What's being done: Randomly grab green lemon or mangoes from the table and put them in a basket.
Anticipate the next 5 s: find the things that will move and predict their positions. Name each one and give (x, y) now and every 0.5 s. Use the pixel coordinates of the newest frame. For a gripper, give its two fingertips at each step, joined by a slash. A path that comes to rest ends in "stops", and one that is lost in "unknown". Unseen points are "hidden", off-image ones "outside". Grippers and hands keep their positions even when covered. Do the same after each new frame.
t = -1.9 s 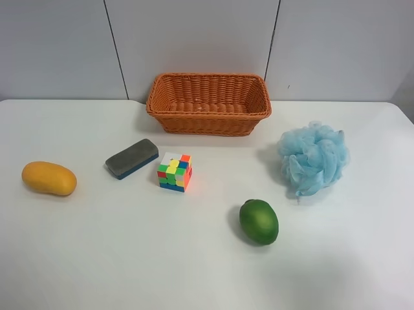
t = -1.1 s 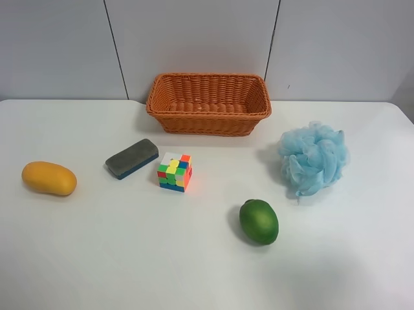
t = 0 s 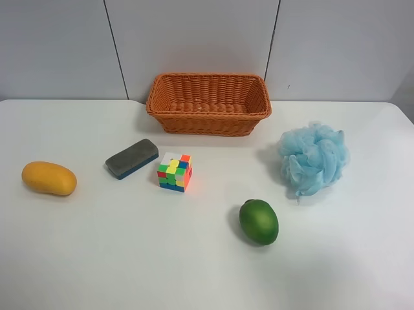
green lemon: (259, 222) (259, 222) (259, 222) (259, 222) (259, 222) (259, 222) (260, 223) (261, 223) (258, 188) (260, 135) (256, 92)
black robot gripper: outside outside (258, 223)/(265, 220) (242, 240)/(281, 213) (238, 248)/(280, 220) (239, 246)/(279, 222) (242, 243)/(278, 221) (245, 239)/(277, 221) (239, 203)/(275, 186) (241, 147)/(278, 132) (239, 101)/(274, 90)

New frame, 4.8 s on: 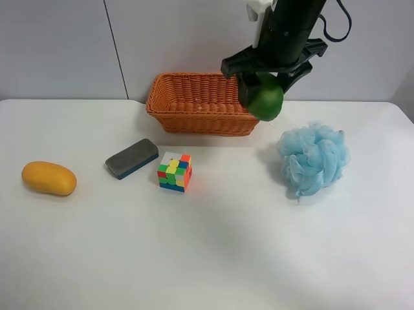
green lemon: (263, 97) (243, 84) (225, 91) (219, 93) (211, 102) (200, 107) (197, 108) stops
black robot gripper: (244, 107)/(281, 95) (228, 89)/(259, 82) (212, 95)/(239, 88) (207, 96)/(232, 90) (203, 97)/(240, 89) (216, 87)/(260, 75) (251, 47)/(307, 34) (326, 102)/(340, 98) outside outside outside

